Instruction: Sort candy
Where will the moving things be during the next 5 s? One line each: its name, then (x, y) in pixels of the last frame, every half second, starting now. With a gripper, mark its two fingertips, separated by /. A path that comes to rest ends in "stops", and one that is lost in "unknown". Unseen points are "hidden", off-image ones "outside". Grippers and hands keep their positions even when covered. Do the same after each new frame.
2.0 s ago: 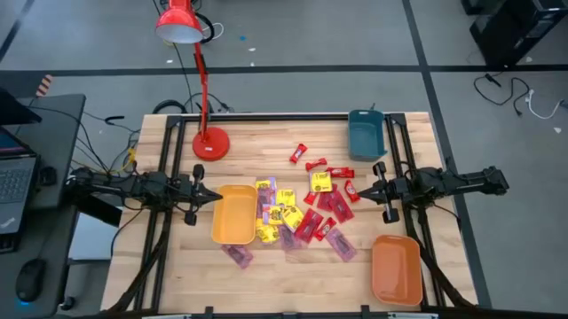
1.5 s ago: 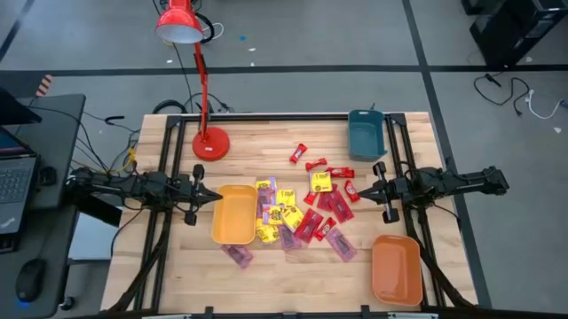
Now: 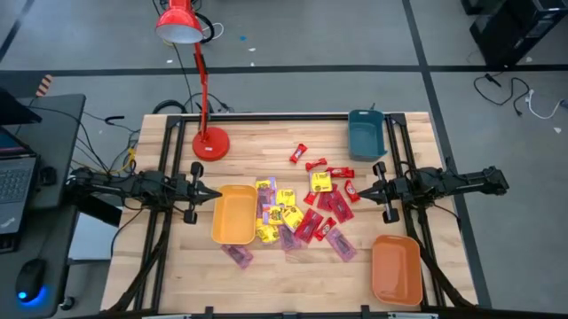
robot's left gripper: (222, 195)/(222, 196) (222, 195)/(222, 196) (222, 192)/(222, 192) (222, 192)/(222, 192) (219, 188)/(219, 189) (206, 177)/(206, 178) (218, 172)/(218, 172) (227, 172)/(227, 172) (227, 181)/(227, 182) stops
robot's right gripper: (357, 195)/(357, 195) (357, 195)/(357, 195) (359, 193)/(359, 193) (365, 188)/(365, 188) (358, 176)/(358, 176) (343, 175)/(343, 175) (349, 168)/(349, 168) (337, 166)/(337, 165) (312, 159)/(312, 159) (302, 161)/(302, 161) (290, 167)/(291, 167)

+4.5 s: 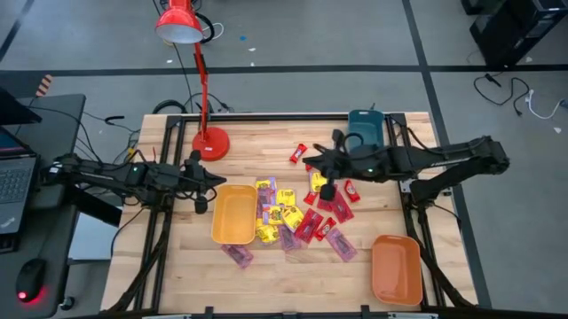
yellow candy packet: (286, 198) (286, 198) (286, 198) (286, 198) (286, 198) (286, 198) (286, 198) (287, 194) (291, 182) (301, 169) (322, 148)
robot's right gripper: (302, 161)/(302, 161) (290, 167)/(291, 167) (287, 177)/(287, 176) (290, 186)/(290, 182) (292, 194)/(293, 187) (294, 197)/(295, 190) (295, 196)/(295, 193) (296, 192)/(296, 192) (298, 180)/(298, 180) (308, 169)/(308, 169) (332, 146)/(332, 146)

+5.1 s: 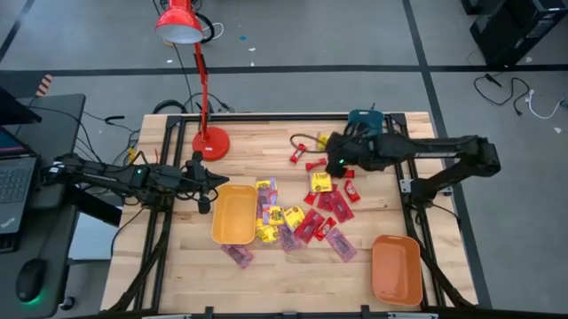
robot's right gripper: (337, 141)/(337, 141) (367, 121)/(367, 121) (380, 126)/(380, 126) (378, 134)/(378, 134) (379, 135)/(379, 135) (380, 133)/(380, 133) (378, 137)/(378, 137) (376, 138)/(376, 138) (368, 139)/(370, 138) (356, 138)/(359, 136) (349, 134)/(352, 132)

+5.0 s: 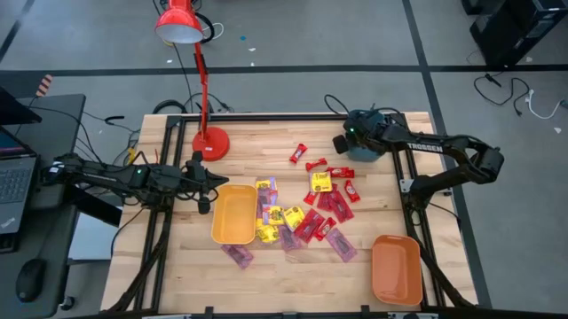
robot's right gripper: (349, 134)/(352, 132) (355, 133)/(355, 133) (352, 136)/(352, 136) (358, 143)/(358, 143) (361, 133)/(361, 133) (345, 138)/(345, 138) (328, 161)/(328, 161) (322, 185)/(322, 185) (317, 189)/(318, 188) (320, 192)/(321, 187) (320, 194)/(322, 188)

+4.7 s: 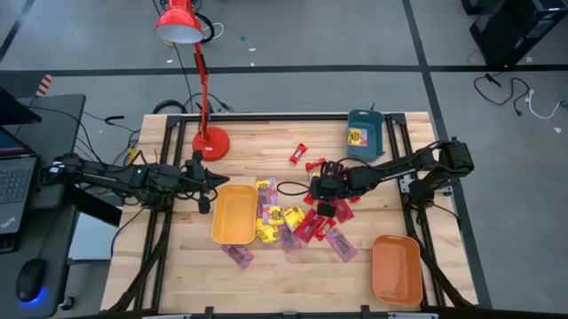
yellow candy packet: (320, 182) (320, 182) (320, 181) (319, 180) (319, 176) (324, 164) (346, 143) (365, 126) (370, 121) hidden hidden
robot's right gripper: (320, 192)/(321, 187) (321, 195)/(322, 189) (321, 192)/(321, 190) (322, 191)/(322, 191) (320, 188)/(320, 188) (324, 171)/(324, 171) (343, 144)/(343, 144) (359, 135)/(359, 135) (362, 130)/(362, 130) (360, 136)/(360, 136) (358, 135)/(358, 135)

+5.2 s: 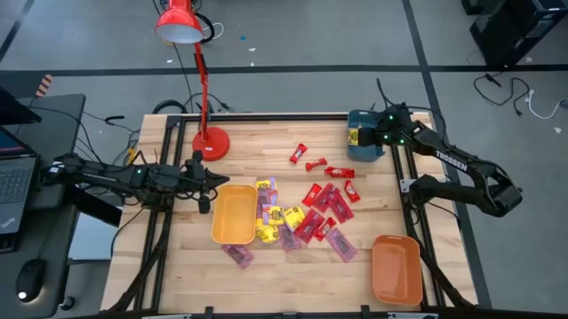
robot's right gripper: (359, 137)/(359, 137) (358, 137)/(358, 137) (364, 138)/(364, 138) (359, 136)/(359, 136) (357, 136)/(357, 136) (363, 138)/(363, 138) (357, 135)/(358, 135) (364, 141)/(367, 141) (364, 140)/(367, 140) (352, 125)/(355, 124) (334, 133)/(337, 130)

